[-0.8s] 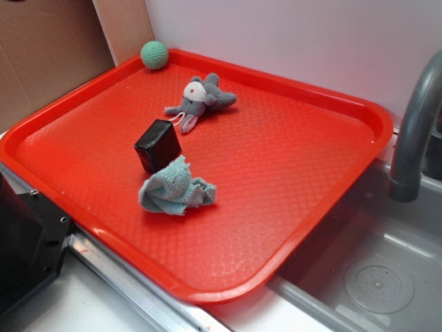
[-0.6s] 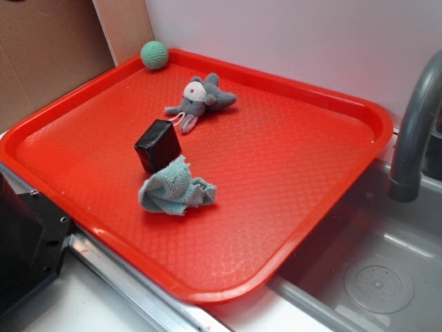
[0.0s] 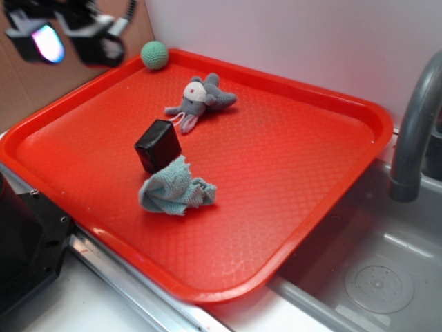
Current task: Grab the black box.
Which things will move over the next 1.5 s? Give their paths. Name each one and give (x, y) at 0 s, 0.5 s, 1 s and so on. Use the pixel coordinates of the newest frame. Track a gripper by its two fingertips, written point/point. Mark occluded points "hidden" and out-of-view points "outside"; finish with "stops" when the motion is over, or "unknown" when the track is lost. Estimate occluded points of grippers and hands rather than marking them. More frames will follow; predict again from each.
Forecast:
black box: (158, 146) (158, 146) (158, 146) (126, 86)
robot's right gripper: (67, 66)/(114, 68) (147, 138)/(196, 136) (155, 150)/(187, 156) (113, 62)/(141, 67)

